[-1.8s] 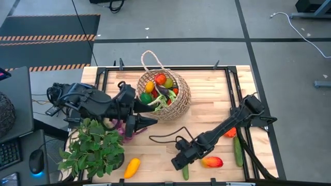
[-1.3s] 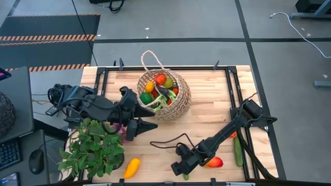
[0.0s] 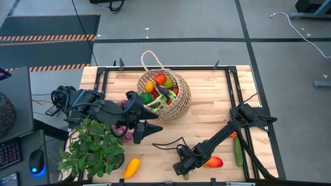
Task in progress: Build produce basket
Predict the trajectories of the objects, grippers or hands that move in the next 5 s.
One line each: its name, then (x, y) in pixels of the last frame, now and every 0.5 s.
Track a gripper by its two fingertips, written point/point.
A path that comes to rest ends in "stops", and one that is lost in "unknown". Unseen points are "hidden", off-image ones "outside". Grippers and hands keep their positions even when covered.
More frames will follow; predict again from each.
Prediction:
small green cucumber: (185, 168) (184, 167) (184, 166) (178, 144) (172, 118) (165, 91) (160, 85) (156, 85) (151, 85) stops
robot's left gripper: (159, 117)/(163, 128) (159, 117)/(163, 128) (158, 117)/(162, 128) (160, 116)/(161, 128) (160, 100)/(161, 111) (158, 84)/(161, 92) (155, 71)/(161, 75) (143, 88)/(152, 91) (153, 89)/(159, 97) (161, 117)/(161, 133) (165, 148)/(164, 164)
robot's right gripper: (181, 171)/(190, 167) (184, 170)/(190, 167) (184, 171)/(189, 168) (183, 144)/(188, 142) (174, 98)/(177, 96) (163, 95)/(166, 91) (163, 95)/(167, 88) (174, 96)/(176, 87) (192, 111)/(196, 102) (200, 137)/(206, 129) (209, 166)/(214, 156)

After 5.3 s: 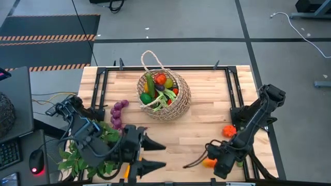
red-yellow mango: (212, 162) (211, 164) (205, 165) (205, 165) (204, 165) (204, 164) (204, 164) (204, 164) (203, 164) (197, 157) (189, 104)
robot's left gripper: (166, 148)/(166, 164) (170, 130)/(173, 142) (170, 127)/(174, 139) (170, 129)/(173, 141) (169, 132)/(172, 143) (169, 132)/(172, 143) (167, 138)/(170, 150) (164, 145)/(166, 157) (164, 146)/(165, 159) (164, 143)/(167, 155) (171, 120)/(175, 130)
robot's right gripper: (217, 172)/(220, 160) (219, 173)/(220, 160) (217, 176)/(218, 163) (217, 175)/(219, 164) (220, 174)/(223, 166) (213, 174)/(221, 166) (206, 170)/(219, 166) (201, 170)/(214, 167) (201, 172)/(212, 169) (197, 166)/(204, 162) (186, 114)/(191, 110)

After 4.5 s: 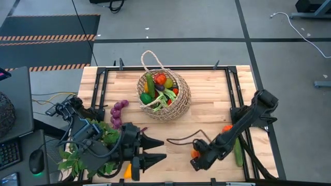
red-yellow mango: (197, 157) (189, 104) (175, 84) (163, 88) (156, 90) stops
robot's left gripper: (164, 143)/(167, 155) (171, 120)/(175, 130) (173, 107)/(178, 116) (163, 108)/(168, 115) (135, 114)/(141, 118) (136, 110)/(142, 115) (164, 118)/(167, 126) (177, 127)/(178, 136) (177, 131)/(178, 140) (173, 141)/(174, 150) (169, 151)/(169, 161)
robot's right gripper: (197, 166)/(204, 162) (186, 114)/(191, 110) (171, 93)/(174, 89) (167, 93)/(172, 87) (178, 86)/(180, 80) (200, 115)/(203, 107) (220, 133)/(225, 122) (229, 136)/(235, 125) (225, 134)/(233, 125) (226, 134)/(234, 126) (227, 140)/(234, 131)

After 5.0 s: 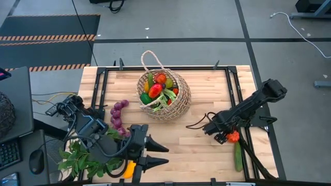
small orange pumpkin: (233, 136) (216, 132) (186, 103) (171, 87) (167, 83) (170, 84) stops
robot's left gripper: (169, 151)/(169, 161) (171, 145)/(171, 155) (177, 127)/(178, 135) (178, 122)/(180, 130) (181, 112)/(183, 119) (177, 105)/(180, 111) (174, 101)/(179, 108) (172, 96)/(182, 110) (179, 94)/(187, 110) (194, 108)/(197, 126) (197, 111)/(198, 132)
robot's right gripper: (227, 140)/(234, 131) (212, 134)/(219, 126) (183, 106)/(188, 96) (172, 92)/(177, 82) (172, 93)/(177, 82) (189, 96)/(196, 88) (207, 115)/(216, 108) (211, 123)/(221, 117) (220, 137)/(233, 133) (222, 142)/(235, 139) (220, 155)/(234, 151)

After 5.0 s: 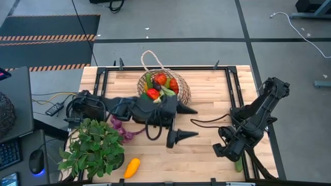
robot's left gripper: (197, 111)/(198, 132) (178, 108)/(176, 124) (165, 111)/(166, 123) (165, 118)/(161, 136) (167, 119)/(159, 137) (160, 120)/(148, 137) (161, 117)/(147, 131) (160, 119)/(146, 133) (160, 122)/(145, 136) stops
robot's right gripper: (220, 155)/(234, 151) (225, 160)/(238, 155) (229, 176)/(241, 169) (232, 181)/(242, 173) (232, 182)/(242, 173) (232, 181)/(243, 172) (230, 172)/(242, 165) (235, 166)/(242, 156) (238, 165)/(241, 152) (244, 166)/(241, 153) (240, 168)/(234, 155)

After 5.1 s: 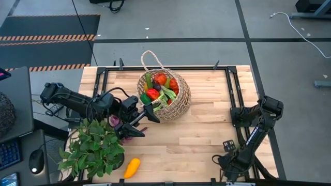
long green cucumber: hidden hidden (227, 150) (228, 149) (226, 149) (219, 147) (202, 126) (186, 99) (172, 83) (167, 83) (167, 87)
robot's left gripper: (160, 123)/(145, 136) (160, 123)/(146, 135) (160, 123)/(146, 135) (160, 124)/(145, 136) (160, 124)/(145, 136) (161, 122)/(146, 133) (156, 109)/(139, 120) (151, 106)/(135, 118) (154, 92)/(144, 104) stops
robot's right gripper: (235, 166)/(231, 153) (217, 151)/(216, 138) (222, 153)/(226, 141) (227, 159)/(233, 148) (224, 161)/(230, 155) (221, 155)/(223, 153) (205, 135)/(207, 133) (188, 109)/(190, 107) (173, 90)/(174, 87) (172, 91)/(172, 88) (174, 94)/(175, 89)

